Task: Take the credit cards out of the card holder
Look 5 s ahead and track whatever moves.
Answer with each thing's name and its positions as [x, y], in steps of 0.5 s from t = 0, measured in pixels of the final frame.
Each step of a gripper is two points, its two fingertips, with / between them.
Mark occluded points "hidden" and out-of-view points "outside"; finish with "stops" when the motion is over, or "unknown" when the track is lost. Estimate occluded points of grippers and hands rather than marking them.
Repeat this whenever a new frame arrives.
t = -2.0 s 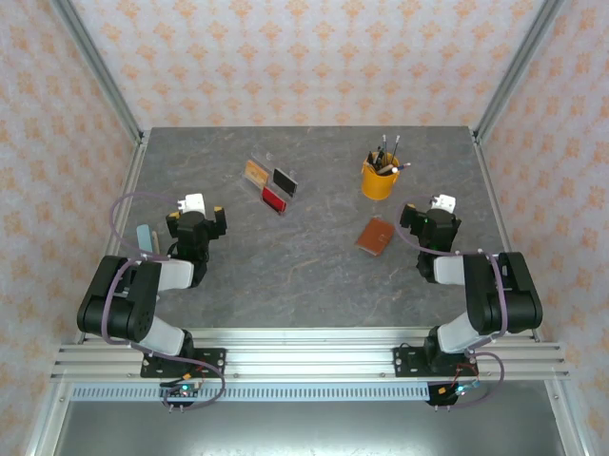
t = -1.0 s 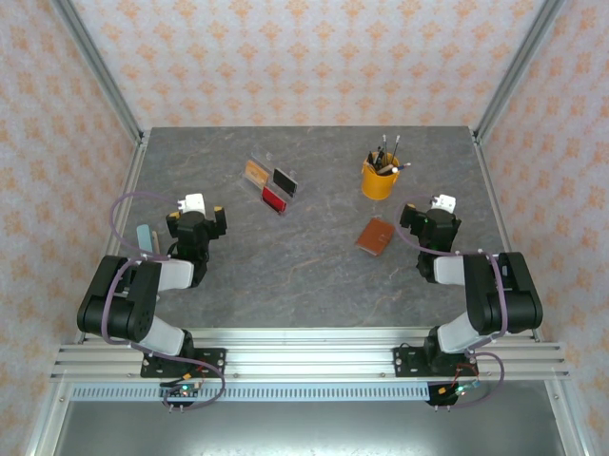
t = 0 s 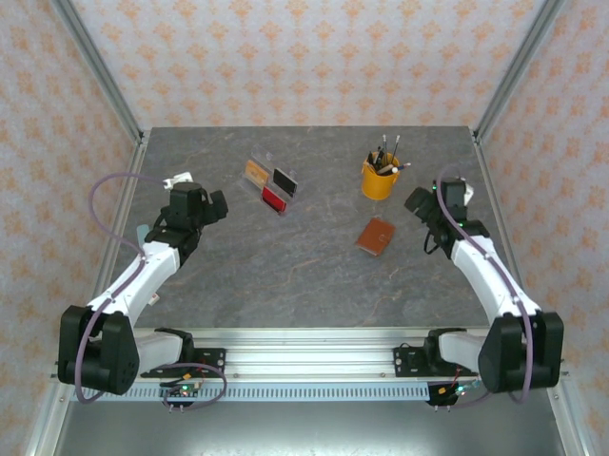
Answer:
brown leather card holder: [375, 236] [375, 236] [375, 236] [371, 235] [368, 234] [367, 234] [363, 232] [355, 230] [347, 231] [340, 232] [333, 236]
robot's left gripper: [181, 208]/[214, 197] [192, 211]/[225, 202] [196, 213]/[228, 205] [197, 214]/[230, 206] [199, 213]/[232, 206] [199, 214]/[232, 206] [201, 216]/[233, 209] [208, 219]/[239, 212] [258, 234]/[283, 226] [308, 245]/[324, 238] [321, 242]/[332, 236]
robot's right gripper: [418, 199]/[445, 218] [384, 231]/[401, 243] [378, 230]/[390, 241] [374, 229]/[381, 236] [376, 224]/[383, 228] [370, 219]/[381, 222] [376, 233]/[389, 241] [363, 224]/[377, 235] [356, 228]/[364, 234] [345, 229]/[352, 233] [339, 232]/[346, 236]

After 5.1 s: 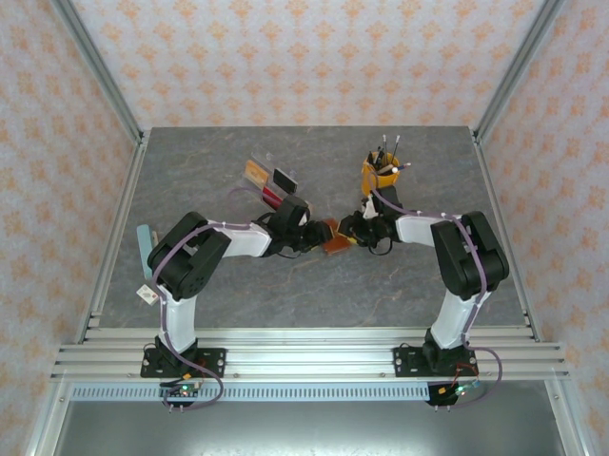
brown leather card holder: [332, 237] [308, 233] hidden hidden [283, 246] [286, 244] [292, 241] [310, 242] [317, 245] [316, 248] [311, 260]
robot's left gripper: [322, 241]/[331, 236] [314, 233]/[318, 232] [251, 226]/[256, 227] [272, 238]/[277, 243] [262, 222]/[289, 233] [212, 233]/[248, 230] [208, 245]/[243, 236] [224, 254]/[254, 239] [239, 256]/[266, 239] [253, 262]/[278, 245] [276, 272]/[293, 258]
robot's right gripper: [339, 232]/[345, 236] [348, 223]/[363, 229] [357, 205]/[385, 216] [356, 203]/[382, 216] [353, 209]/[378, 219] [288, 229]/[313, 225] [293, 229]/[317, 225] [323, 234]/[347, 235] [309, 223]/[331, 223] [308, 233]/[327, 233] [313, 253]/[327, 255]

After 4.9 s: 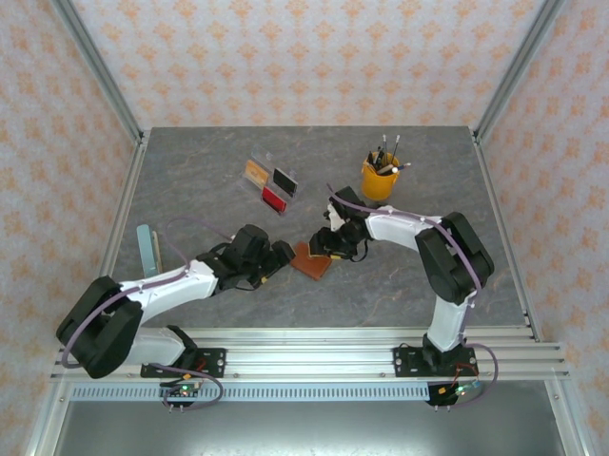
robot's left gripper: [271, 271]/[291, 256] [284, 272]/[295, 263] [294, 262]/[301, 257] [290, 254]/[301, 248] [295, 263]/[304, 258] [299, 264]/[304, 260] [303, 259]/[304, 257] [303, 258]/[304, 258] [301, 260]/[302, 260] [281, 258]/[300, 244] [260, 258]/[286, 243]
robot's right gripper: [313, 254]/[328, 256] [314, 253]/[325, 255] [317, 258]/[326, 261] [319, 247]/[331, 249] [312, 255]/[323, 256] [311, 253]/[321, 255] [311, 251]/[324, 252] [315, 251]/[321, 251] [324, 248]/[324, 248] [333, 248]/[339, 248] [342, 249]/[351, 249]

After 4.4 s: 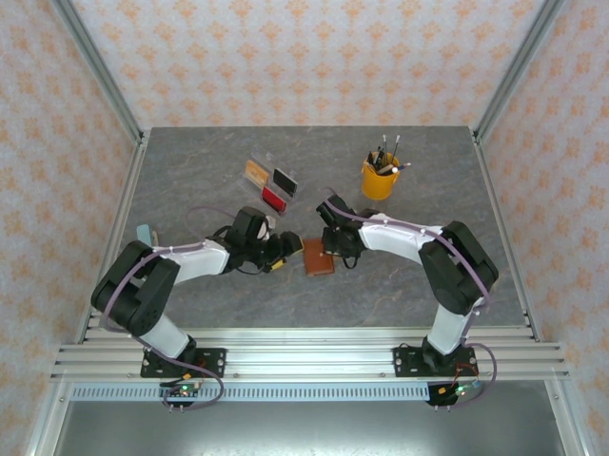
brown leather card holder: [318, 256] [319, 254] [320, 252] [322, 250] [311, 250] [314, 245] stops
robot's left gripper: [286, 260]/[302, 249] [262, 257]/[288, 242] [253, 258]/[281, 244] [245, 255]/[272, 240] [240, 258]/[268, 243] [266, 252]/[286, 239] [290, 247]/[302, 240] [295, 238]/[303, 234] [297, 246]/[307, 241] [297, 248]/[310, 243] [305, 248]/[319, 244]
robot's right gripper: [332, 248]/[337, 249] [341, 248]/[350, 249] [342, 250]/[345, 250] [335, 232]/[336, 232] [319, 228]/[320, 228] [345, 228]/[346, 228] [353, 236]/[354, 236] [353, 237]/[353, 237] [352, 239]/[353, 239] [352, 242]/[352, 242] [352, 245]/[352, 245]

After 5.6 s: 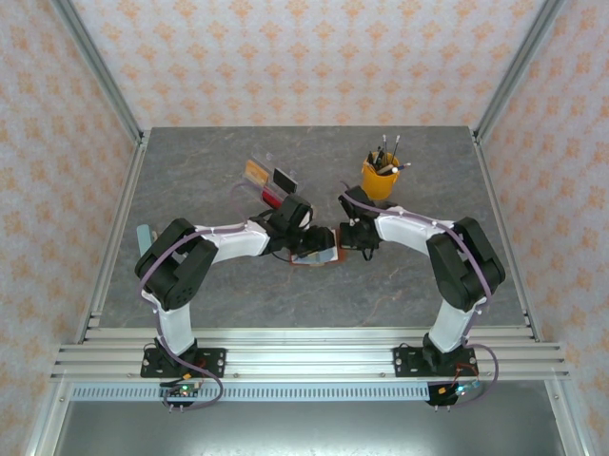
robot's left gripper: [321, 249]/[334, 245] [325, 244]/[335, 241] [326, 247]/[330, 246] [327, 246]/[327, 246] [318, 232]/[321, 231] [292, 239]/[302, 235] [294, 242]/[299, 240] [295, 237]/[301, 235] [294, 245]/[302, 243] [296, 246]/[304, 244] [300, 243]/[307, 241]
robot's right gripper: [351, 243]/[351, 243] [351, 241]/[354, 241] [346, 242]/[353, 243] [333, 250]/[338, 251] stops

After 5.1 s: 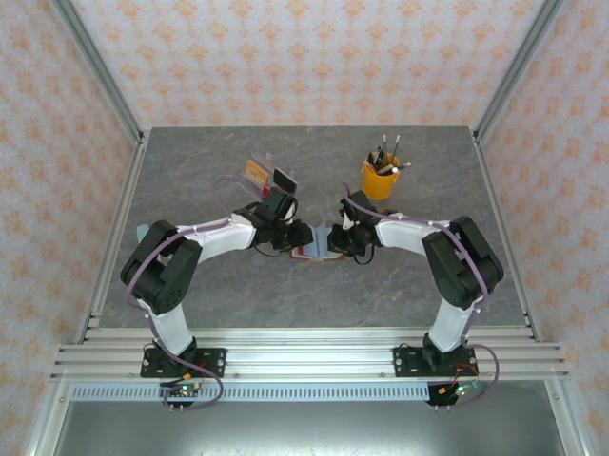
brown leather card holder: [317, 243] [317, 243] [292, 246] stops
robot's left gripper: [304, 243]/[311, 240] [304, 243]/[306, 243] [280, 245]/[287, 244] [296, 241]/[310, 238] [300, 241]/[313, 238] [299, 243]/[313, 239] [286, 240]/[293, 237] [289, 248]/[292, 246] stops
robot's right gripper: [329, 249]/[333, 250] [328, 248]/[333, 250] [329, 239]/[338, 241] [335, 235]/[343, 237] [333, 231]/[341, 233] [326, 232]/[333, 233] [301, 235]/[305, 236] [302, 249]/[304, 249] [303, 247]/[306, 247] [306, 245]/[308, 246] [311, 245]/[314, 246]

